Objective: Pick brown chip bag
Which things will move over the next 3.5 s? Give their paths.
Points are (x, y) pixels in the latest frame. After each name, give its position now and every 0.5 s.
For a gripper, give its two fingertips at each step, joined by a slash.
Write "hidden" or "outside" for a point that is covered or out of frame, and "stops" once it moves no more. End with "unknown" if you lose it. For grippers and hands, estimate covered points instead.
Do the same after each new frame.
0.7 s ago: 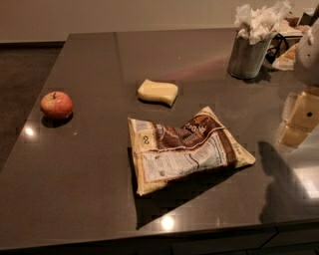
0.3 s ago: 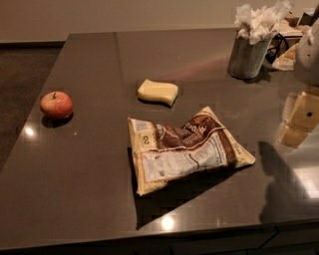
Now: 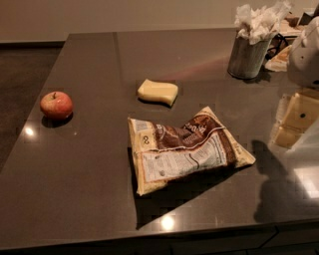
brown chip bag: (185, 149) (185, 149) (185, 149) (185, 150) (182, 151) (174, 151) (146, 144) (111, 143)
robot gripper: (278, 150)/(266, 67) (243, 156)/(230, 79) (222, 168)/(203, 95) (210, 180)/(186, 113) (200, 174)/(181, 125) (185, 161)/(174, 131) (155, 150)/(149, 126) (120, 149)/(116, 124)

